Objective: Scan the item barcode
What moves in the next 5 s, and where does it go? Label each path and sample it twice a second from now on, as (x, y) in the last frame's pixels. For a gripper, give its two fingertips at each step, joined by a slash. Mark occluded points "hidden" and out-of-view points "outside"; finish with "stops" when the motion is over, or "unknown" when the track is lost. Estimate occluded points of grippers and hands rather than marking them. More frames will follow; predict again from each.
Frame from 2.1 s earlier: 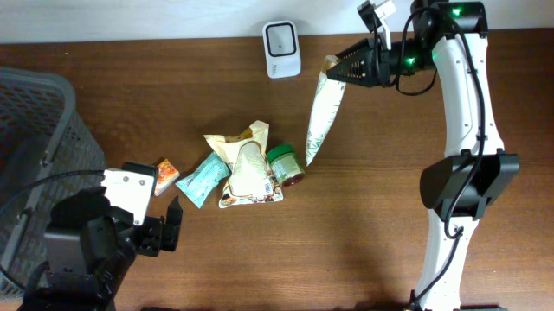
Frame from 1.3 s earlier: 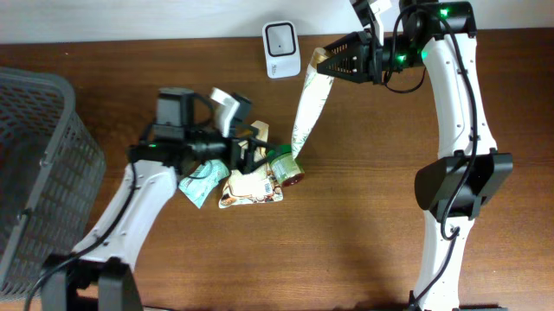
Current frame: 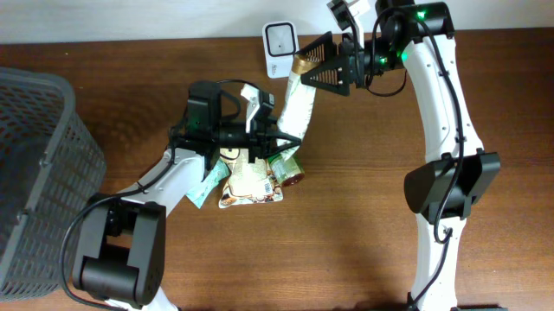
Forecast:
white tube with gold cap: (296, 105) (277, 89) (289, 108) (291, 99) (311, 121) (287, 107) (282, 100) (281, 98) (280, 97) (278, 94) (275, 57)
robot's left gripper: (300, 133)/(301, 141) (253, 112)/(260, 119) (245, 91)/(246, 98) (254, 87)/(255, 94) (286, 142)/(288, 147) (250, 105)/(252, 110) (254, 101)/(256, 107) (254, 102)/(256, 107) (253, 101)/(254, 106) (250, 101)/(252, 105) (166, 78)/(217, 113)
robot's right gripper: (302, 79)/(295, 59) (356, 65)/(368, 64) (358, 73)/(374, 69) (359, 77)/(375, 72) (355, 80)/(369, 73) (315, 91)/(322, 77) (308, 90)/(309, 74) (299, 92)/(301, 83) (312, 86)/(316, 77) (306, 88)/(309, 83) (299, 48)/(301, 38)

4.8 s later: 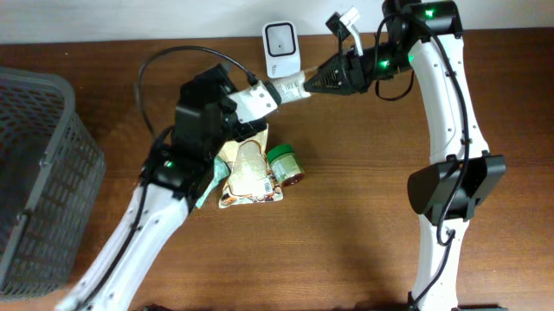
white tube with gold cap: (277, 92) (273, 4) (290, 10) (287, 34) (287, 36) (410, 86) (500, 129) (467, 145) (465, 160) stops
jar with green lid: (286, 165) (286, 165) (286, 165) (286, 165) (286, 165) (286, 165) (286, 165) (286, 165) (292, 163) (322, 150) (325, 147)
robot's left gripper: (229, 61)/(258, 101) (168, 91)/(217, 126) (173, 94)/(218, 126) (98, 168)/(167, 193) (101, 171)/(169, 196) (102, 170)/(169, 195) (159, 123)/(212, 158) (167, 117)/(219, 153) (155, 131)/(209, 165) (139, 157)/(198, 187) (141, 156)/(199, 186)
robot's right gripper: (306, 86)/(308, 82) (291, 10)/outside (287, 21)/(297, 17) (271, 53)/(277, 48) (269, 57)/(275, 53) (329, 25)/(338, 22) (514, 118)/(523, 125) (491, 82)/(531, 105) (286, 152)/(319, 135) (302, 156)/(334, 141) (314, 140)/(345, 135)

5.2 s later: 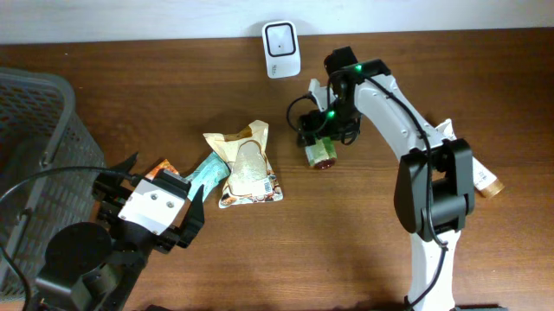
jar with green lid: (319, 149) (315, 154) (322, 141) (338, 93) (322, 93) (324, 96) (332, 116) (329, 136) (317, 128) (306, 103) (290, 93)
robot's left gripper: (141, 156)/(199, 186) (140, 156)/(200, 186) (140, 156)/(200, 185) (157, 152)/(210, 181) (249, 116)/(285, 143) (263, 101)/(300, 119) (239, 104)/(277, 117) (130, 127)/(183, 128) (134, 133)/(186, 134) (178, 138)/(222, 148) (269, 117)/(295, 136)
robot's right gripper: (300, 145)/(330, 139) (297, 151)/(322, 136) (301, 153)/(313, 143) (330, 72)/(330, 80) (315, 78)/(314, 87) (296, 59)/(296, 61) (321, 117)/(339, 114) (318, 135)/(334, 129) (308, 136)/(324, 130) (298, 89)/(308, 90) (289, 71)/(288, 71)

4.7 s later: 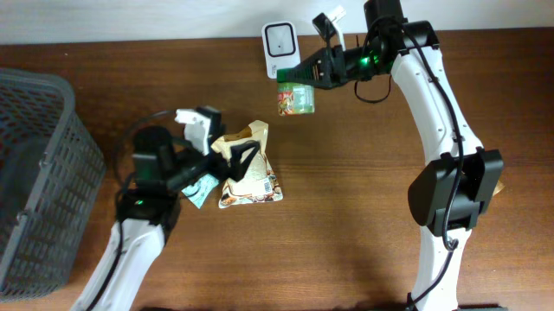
jar with green lid: (295, 92) (287, 93) (277, 96) (274, 96) (276, 114) (298, 116) (305, 114) (307, 113) (308, 107) (309, 93) (308, 64)
robot's left gripper: (225, 128)/(258, 144) (269, 103)/(293, 125) (269, 97)/(289, 118) (275, 103)/(287, 114) (266, 125)/(281, 131) (286, 103)/(291, 131) (293, 101)/(294, 128) (294, 101)/(296, 128) (293, 98)/(297, 128) (134, 72)/(194, 91) (126, 77)/(186, 92)
robot's right gripper: (289, 77)/(291, 78) (289, 71)/(288, 70) (269, 83)/(267, 81) (268, 83)/(266, 80) (320, 58)/(326, 63) (348, 96)/(360, 97) (320, 130)/(324, 117) (319, 122)/(318, 109) (320, 120)/(319, 111) (321, 110)/(321, 94) (319, 74)/(320, 54)

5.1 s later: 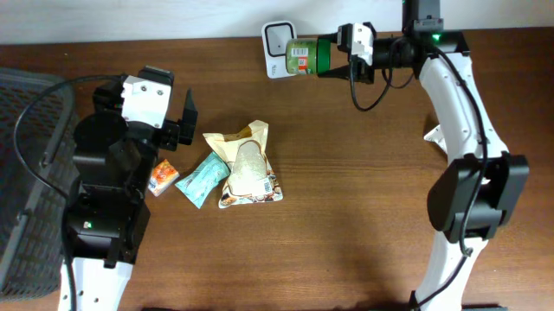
jar with green lid: (308, 57) (304, 81) (295, 92) (294, 65) (292, 39) (288, 40) (355, 57) (469, 76) (506, 120) (500, 143) (500, 143)
robot's left gripper: (126, 77)/(186, 92) (127, 77)/(186, 92) (127, 78)/(187, 93) (99, 132)/(161, 141) (114, 145)/(173, 159) (123, 146)/(181, 162) (131, 144)/(187, 161) (134, 144)/(189, 162) (152, 143)/(204, 166) stops
robot's right gripper: (320, 68)/(321, 47) (319, 93)/(317, 68) (312, 102)/(309, 76) (322, 59)/(340, 45) (293, 49)/(300, 33) (286, 60)/(291, 45) (284, 59)/(290, 45) (397, 49)/(420, 43) (510, 135)/(528, 143) (494, 121)/(534, 142) (309, 110)/(316, 81)

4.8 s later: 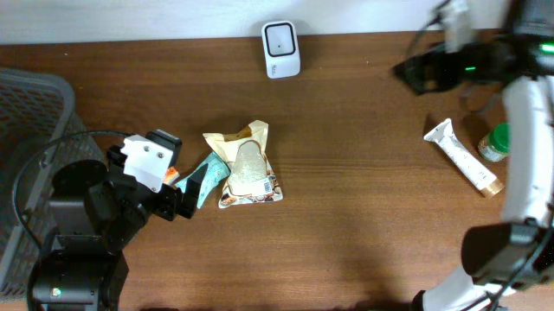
beige food pouch: (246, 166) (246, 166) (245, 168) (247, 166) (287, 109) (298, 70) (299, 37) (276, 20) (283, 30) (264, 18) (287, 21)
teal packet: (203, 179) (203, 179) (202, 179) (200, 179) (192, 178) stops
robot's left gripper: (153, 143)/(204, 166) (153, 143)/(204, 167) (153, 143)/(204, 166) (154, 147)/(205, 170) (154, 147)/(205, 170) (154, 150)/(205, 172) (155, 153)/(206, 176) (155, 154)/(206, 176) (156, 157)/(206, 179) (161, 156)/(209, 177) (161, 156)/(209, 177)
robot's right gripper: (390, 73)/(423, 53) (284, 136)/(281, 113) (250, 160)/(247, 141) (228, 184)/(227, 174) (286, 131)/(286, 131) (297, 11)/(297, 11) (296, 9)/(296, 9) outside (287, 12)/(287, 12) (269, 12)/(269, 12) (288, 10)/(288, 10)

